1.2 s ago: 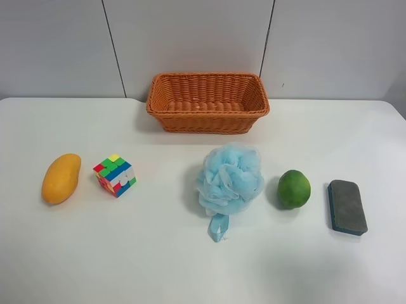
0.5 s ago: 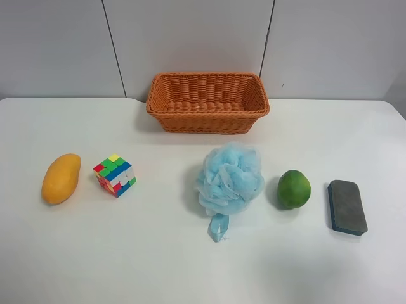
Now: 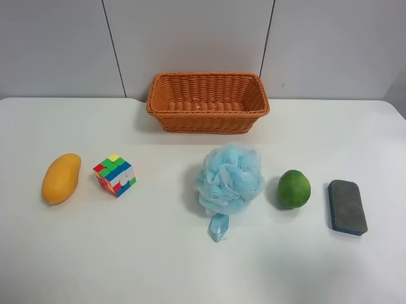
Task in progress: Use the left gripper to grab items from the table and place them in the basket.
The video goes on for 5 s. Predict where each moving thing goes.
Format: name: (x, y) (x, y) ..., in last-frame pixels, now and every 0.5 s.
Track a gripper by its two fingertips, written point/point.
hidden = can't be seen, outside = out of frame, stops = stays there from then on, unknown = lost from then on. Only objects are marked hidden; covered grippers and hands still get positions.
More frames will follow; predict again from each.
multicolored puzzle cube: (115, 175) (115, 175) (115, 175) (115, 175) (115, 176) (116, 176) (113, 156) (121, 114) (154, 97) (185, 85) (189, 100)
black robot gripper: outside (79, 130)/(75, 128) (132, 167)/(126, 164) (133, 181)/(113, 169) (129, 186)/(106, 170) (127, 186)/(105, 171) (125, 166)/(101, 151) (134, 123)/(109, 109) (166, 104)/(142, 93) (196, 90)/(173, 80) (202, 95)/(175, 86)

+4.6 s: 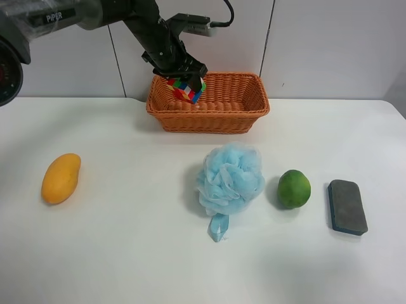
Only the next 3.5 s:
multicolored puzzle cube: (187, 87) (190, 102) (206, 100) (211, 99) stops
black robot gripper: (198, 92)/(174, 82) (203, 95)/(175, 87) (201, 88)/(167, 78) (151, 53)/(106, 39) (45, 87)/(21, 71) outside outside outside

